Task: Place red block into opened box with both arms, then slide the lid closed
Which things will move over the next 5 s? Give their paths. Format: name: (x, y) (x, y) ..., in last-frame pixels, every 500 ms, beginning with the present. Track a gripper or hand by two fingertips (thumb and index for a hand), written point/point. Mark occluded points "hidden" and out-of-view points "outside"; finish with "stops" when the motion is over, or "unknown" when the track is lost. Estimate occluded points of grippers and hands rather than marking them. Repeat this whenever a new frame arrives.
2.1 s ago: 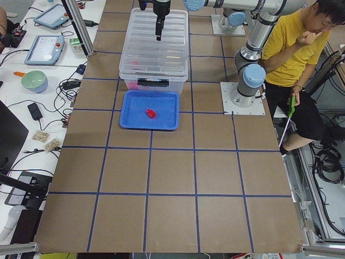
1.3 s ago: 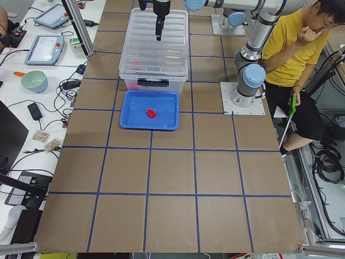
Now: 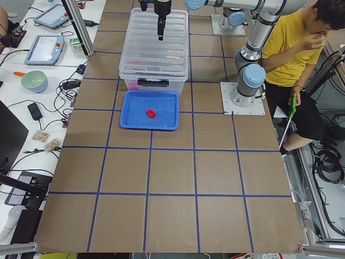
clear plastic lid: (156, 43) (156, 41) (156, 39) (157, 36) (157, 33) (158, 29) (158, 26) stops
hand on the left: (319, 34)/(326, 36) (310, 59)/(314, 62) (300, 85)/(302, 89) (296, 93)/(296, 97) (293, 96)/(292, 100) (288, 99)/(286, 102) (285, 101)/(282, 104) stops
robot's right gripper: (158, 10)/(159, 3) (160, 14)/(161, 7) (160, 14)/(161, 7) (159, 10)/(160, 3) (158, 5)/outside (159, 2)/outside (159, 1)/outside (159, 0)/outside outside outside outside

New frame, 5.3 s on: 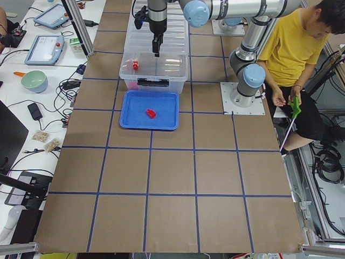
red block: (151, 113) (151, 113) (151, 113) (151, 113) (151, 113) (151, 113) (148, 109) (148, 102) (151, 88) (154, 74) (158, 64)
green-handled reacher tool: (290, 124) (289, 123) (288, 123) (288, 123) (288, 123) (288, 123) (287, 122) (286, 122) (285, 121) (284, 120) (283, 124)
hand on the left: (285, 102)/(283, 105) (286, 100)/(286, 104) (287, 99)/(288, 103) (288, 94)/(290, 99) (288, 88)/(290, 92) (288, 81)/(291, 86) (287, 96)/(288, 101) (287, 106)/(285, 112) (289, 105)/(286, 111) stops
hand on the right: (291, 99)/(299, 105) (291, 98)/(298, 105) (292, 97)/(297, 105) (292, 97)/(297, 105) (291, 98)/(297, 105) (291, 98)/(298, 105) (290, 97)/(296, 105) (290, 96)/(295, 105) (289, 95)/(294, 105) stops
robot's left gripper: (157, 58)/(161, 45) (150, 86)/(157, 73) (144, 107)/(151, 94) (148, 115)/(154, 102) (149, 118)/(155, 106) (149, 119)/(153, 109) (148, 116)/(150, 111) (145, 102)/(147, 97) (147, 69)/(148, 64) (154, 63)/(155, 59) (158, 69)/(158, 65)

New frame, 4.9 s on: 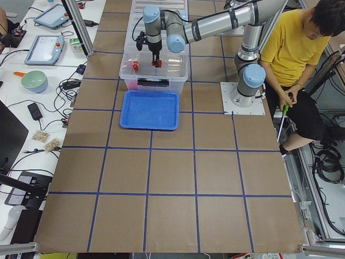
red block: (157, 63) (160, 68) (161, 72) (162, 73) hidden hidden hidden hidden hidden hidden hidden
green-handled reacher tool: (282, 120) (285, 136) (282, 143) (281, 147) (282, 151) (282, 151) (282, 151) (282, 151) (282, 151) (290, 153) (298, 155)
hand on the left: (292, 104)/(287, 109) (291, 107)/(287, 114) (284, 115)/(280, 122) (281, 118)/(276, 127) (280, 118)/(276, 126) (280, 118)/(276, 126) (280, 118)/(276, 126) (280, 118)/(276, 126) (280, 117)/(276, 126) (281, 118)/(277, 124) (282, 118)/(278, 123)
hand on the right: (287, 92)/(292, 104) (286, 97)/(292, 108) (287, 98)/(289, 106) (291, 82)/(291, 87) (298, 48)/(297, 49) (303, 43)/(300, 44) (306, 44)/(302, 45) (310, 45)/(305, 46) (313, 41)/(311, 40) (306, 55)/(304, 55) (298, 69)/(296, 72)
robot's left gripper: (157, 68)/(158, 64) (160, 72)/(161, 68) (161, 76)/(162, 72) (162, 79)/(162, 75) (163, 81)/(163, 77) (163, 82)/(163, 78) (163, 83)/(163, 77) (159, 81)/(160, 70) (155, 65)/(156, 53) (157, 46)/(158, 35) (158, 44)/(160, 33)

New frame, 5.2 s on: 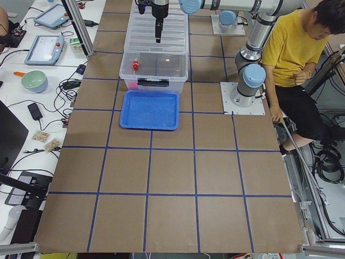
clear plastic lid: (158, 25) (158, 25) (158, 26) (158, 28) (157, 31) (157, 36) (156, 41) (156, 42) stops
hand on the right: (295, 74)/(294, 77) (295, 78)/(293, 81) (296, 84)/(295, 87) (298, 91)/(297, 95) (300, 96)/(298, 100) stops
robot's right gripper: outside outside outside outside (164, 3)/outside (164, 8)/(165, 1) (164, 11)/(166, 4) (165, 12)/(166, 5) (165, 12)/(166, 5) (161, 3)/outside outside

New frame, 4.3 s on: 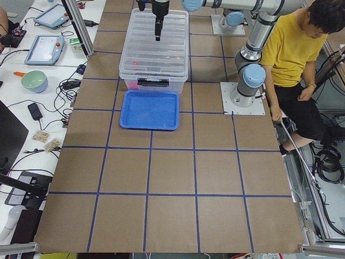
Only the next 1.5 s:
hand on the left: (281, 118)/(278, 122) (282, 118)/(278, 122) (281, 118)/(278, 122) (288, 111)/(284, 118)
robot's right gripper: (163, 9)/(164, 2) outside outside outside

